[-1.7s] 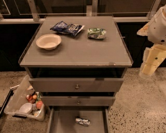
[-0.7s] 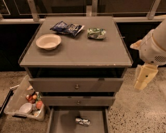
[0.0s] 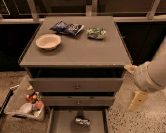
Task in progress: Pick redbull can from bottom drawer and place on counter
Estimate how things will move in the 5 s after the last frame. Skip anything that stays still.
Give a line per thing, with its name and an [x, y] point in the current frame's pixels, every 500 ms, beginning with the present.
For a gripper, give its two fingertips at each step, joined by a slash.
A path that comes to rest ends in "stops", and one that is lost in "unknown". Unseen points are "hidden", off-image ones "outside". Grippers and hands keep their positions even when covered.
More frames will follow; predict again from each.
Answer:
robot gripper: [124, 67]/[129, 109] [119, 76]/[121, 115] [115, 81]/[117, 119] [109, 89]/[110, 126] [101, 98]/[99, 132] [97, 101]/[95, 132] [95, 101]/[93, 132] [94, 99]/[92, 129] [95, 98]/[92, 127] [95, 98]/[93, 126] [95, 102]/[94, 130]

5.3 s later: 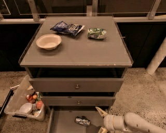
robot gripper: [96, 107]/[96, 132] [94, 108]/[94, 132] [91, 109]/[91, 132] [89, 109]/[88, 132] [88, 108]/[86, 132] [88, 109]/[86, 132] [87, 111]/[85, 132] [87, 112]/[84, 132] [86, 112]/[84, 132] [86, 113]/[84, 132] [84, 115]/[83, 132]

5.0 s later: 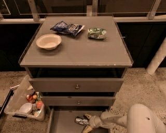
silver and blue Red Bull can: [83, 122] [82, 122] [81, 123] [81, 123] [83, 124] [88, 126] [94, 127] [98, 122] [100, 115] [101, 114] [102, 108]
robot gripper: [84, 115]/[83, 132] [83, 118]/[82, 128] [83, 119]/[82, 127] [83, 119]/[82, 127] [84, 120]/[83, 129] [89, 121]/[89, 130] [96, 122]/[95, 131] [100, 118]/[99, 128] [102, 110]/[102, 120] [102, 109]/[103, 119] [103, 103]/[103, 114]

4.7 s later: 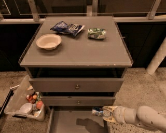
silver and blue Red Bull can: [102, 112] [102, 105] [103, 97] [105, 94] [106, 89] [105, 78] [104, 58] [103, 53] [100, 47] [98, 42] [97, 41]
robot gripper: [103, 108]/[103, 118] [103, 100]/[104, 112] [103, 92]/[105, 104] [106, 87]/[109, 100] [106, 81]/[109, 95] [105, 70]/[109, 84] [104, 50]/[109, 64] [103, 45]/[108, 59] [101, 39]/[105, 53] [99, 35]/[102, 47] [99, 35]/[100, 47]

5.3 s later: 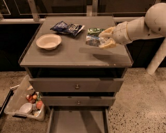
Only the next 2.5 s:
silver and blue Red Bull can: [97, 42] [96, 42] [94, 42] [92, 42] [92, 43] [92, 44]
robot gripper: [99, 35]/[99, 47] [98, 37]/[97, 47] [96, 37]/[94, 46] [95, 37]/[93, 46] [94, 37]/[92, 48] [94, 37]/[92, 49]

